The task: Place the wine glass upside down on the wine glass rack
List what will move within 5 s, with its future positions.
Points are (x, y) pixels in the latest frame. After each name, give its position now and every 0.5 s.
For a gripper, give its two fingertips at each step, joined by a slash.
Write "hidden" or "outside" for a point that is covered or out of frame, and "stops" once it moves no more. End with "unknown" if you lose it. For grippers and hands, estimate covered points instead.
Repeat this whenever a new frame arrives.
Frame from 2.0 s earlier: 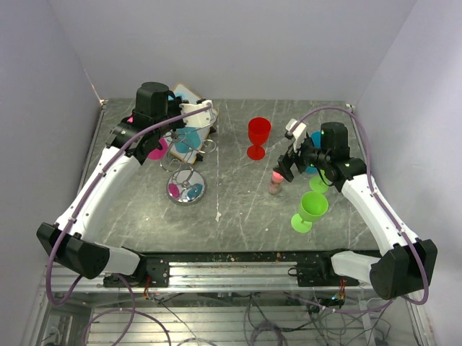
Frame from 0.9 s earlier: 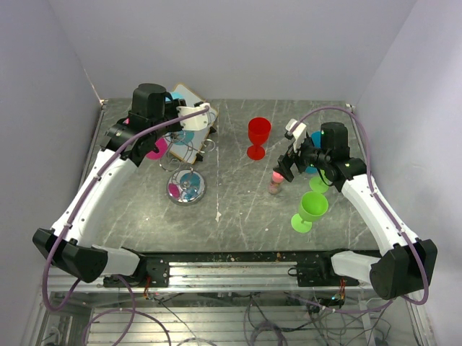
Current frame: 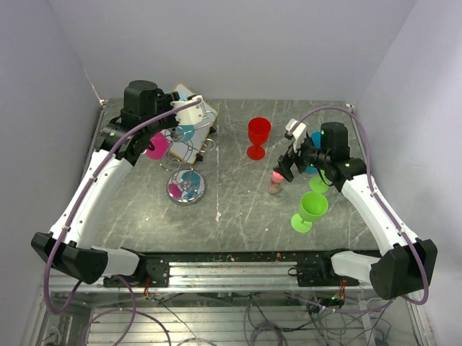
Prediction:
red wine glass: (258, 137) (258, 137) (258, 137) (258, 137) (258, 137) (258, 137) (257, 138) (260, 129) (271, 104) (273, 94) (271, 93)
robot's left gripper: (163, 99)/(167, 111) (162, 93)/(168, 105) (140, 76)/(162, 95) (115, 68)/(149, 84) (116, 72)/(149, 88) (118, 74)/(150, 90) (117, 74)/(149, 90) (116, 81)/(150, 96) (123, 91)/(156, 106) (139, 92)/(169, 106) (146, 93)/(175, 108)
robot's right gripper: (274, 169)/(288, 148) (274, 169)/(288, 148) (277, 163)/(294, 144) (267, 128)/(285, 116) (262, 124)/(272, 118) (263, 125)/(268, 123) (264, 127)/(267, 126) (268, 117)/(269, 116) (283, 92)/(284, 91) (284, 82)/(286, 81) (281, 80)/(282, 79)

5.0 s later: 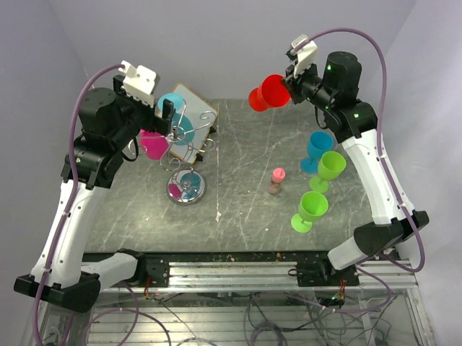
red wine glass: (271, 93) (269, 94) (275, 85) (273, 85) (263, 81) (246, 74) (229, 68) (223, 77) (221, 93) (215, 113) (212, 124)
robot's left gripper: (145, 94)/(174, 109) (171, 87)/(195, 102) (206, 82)/(226, 94) (230, 91)/(244, 97) (241, 91)/(245, 93) (242, 91)/(242, 91) (202, 68)/(202, 68) (178, 49)/(178, 49) (198, 72)/(198, 72) (200, 87)/(200, 87) (197, 99)/(197, 99)
robot's right gripper: (281, 80)/(282, 79) (282, 79)/(283, 78) (292, 69)/(293, 68) (293, 65)/(294, 64) (288, 69)/(289, 68) (282, 77)/(294, 65) (302, 78)/(328, 57) (307, 93)/(332, 73) (291, 140)/(307, 119) (286, 157)/(300, 137) (290, 156)/(304, 137)

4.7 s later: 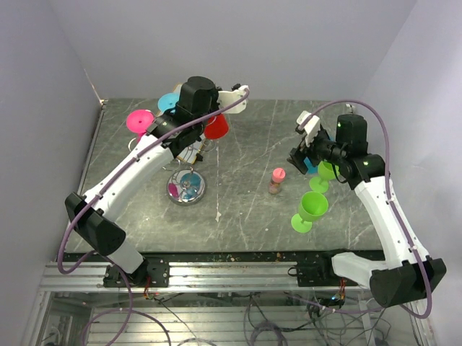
red wine glass: (213, 120) (211, 126) (209, 133) (207, 140) (208, 141) (210, 143) (216, 140) (217, 133) (214, 134) (211, 137) (209, 137)
robot's left gripper: (199, 91)/(199, 91) (196, 101)/(196, 101) (195, 109)/(195, 109) (195, 113)/(195, 113) (197, 114)/(197, 114) (202, 114)/(202, 114) (209, 112)/(209, 112) (206, 106)/(206, 106) (203, 106)/(203, 106) (202, 112)/(202, 113) (197, 114)/(198, 117)

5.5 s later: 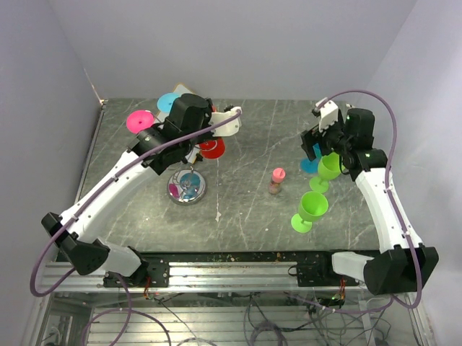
blue wine glass: (317, 151) (317, 151) (315, 147) (312, 142) (309, 137) (297, 122) (282, 107) (272, 100) (270, 98) (266, 99) (263, 101)
robot's left gripper: (189, 106)/(196, 125) (186, 103)/(197, 129) (184, 105)/(196, 132) (185, 106)/(197, 133) (182, 107)/(196, 136) (152, 95)/(178, 118) (143, 89)/(173, 107) (152, 90)/(181, 107) (163, 100)/(189, 114) (196, 98)/(216, 107) (215, 104)/(227, 107)
robot's right gripper: (302, 145)/(323, 131) (319, 139)/(343, 132) (324, 136)/(339, 132) (324, 139)/(330, 137) (321, 130)/(322, 130) (307, 91)/(308, 91) (274, 85)/(275, 84) (287, 90)/(288, 89) (289, 86)/(290, 85) (285, 83)/(286, 81) (281, 83)/(282, 82)

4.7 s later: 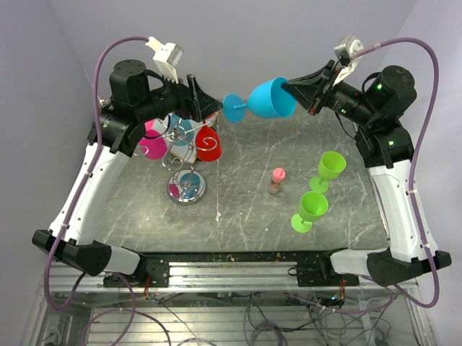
blue wine glass: (263, 101) (262, 102) (260, 104) (246, 113) (234, 128) (230, 149) (231, 153) (225, 152) (216, 152) (207, 156) (202, 162)
robot's left gripper: (205, 98)/(222, 105) (219, 107)/(228, 109) (228, 110)/(228, 110) (218, 107)/(218, 107) (194, 104)/(194, 104) (211, 120)/(211, 120) (220, 126)/(220, 126) (216, 123)/(216, 123) (211, 125)/(211, 125) (201, 129)/(201, 129) (197, 134)/(197, 134)
robot's right gripper: (283, 83)/(283, 82) (281, 83)/(282, 82) (279, 85)/(280, 84) (278, 100)/(292, 81) (298, 98)/(325, 78) (299, 137)/(323, 121) (301, 149)/(324, 134) stops

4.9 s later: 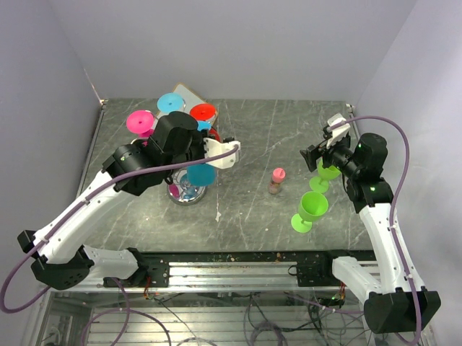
blue wine glass: (201, 161) (205, 164) (210, 166) (214, 166) (213, 169) (211, 167) (210, 164) stops
green wine glass: (328, 170) (328, 170) (328, 170) (328, 170) (328, 170) (328, 170) (328, 170) (328, 170) (328, 170) (328, 169) (329, 158)
robot's left gripper: (196, 132)/(196, 132) (201, 135)/(201, 135) (204, 135)/(204, 135) (208, 135)/(208, 135) (209, 138)/(209, 140) (208, 140)/(209, 145) (206, 138)/(207, 148) (204, 141)/(205, 160) (197, 143)/(199, 167) (198, 145)/(199, 170) (193, 143)/(196, 167)
robot's right gripper: (301, 150)/(323, 135) (301, 150)/(324, 135) (301, 150)/(323, 135) (301, 150)/(323, 135) (303, 152)/(325, 136) (306, 151)/(329, 136) (316, 150)/(341, 138) (336, 152)/(362, 145) (343, 155)/(362, 152) (340, 162)/(346, 161) (340, 152)/(342, 152)

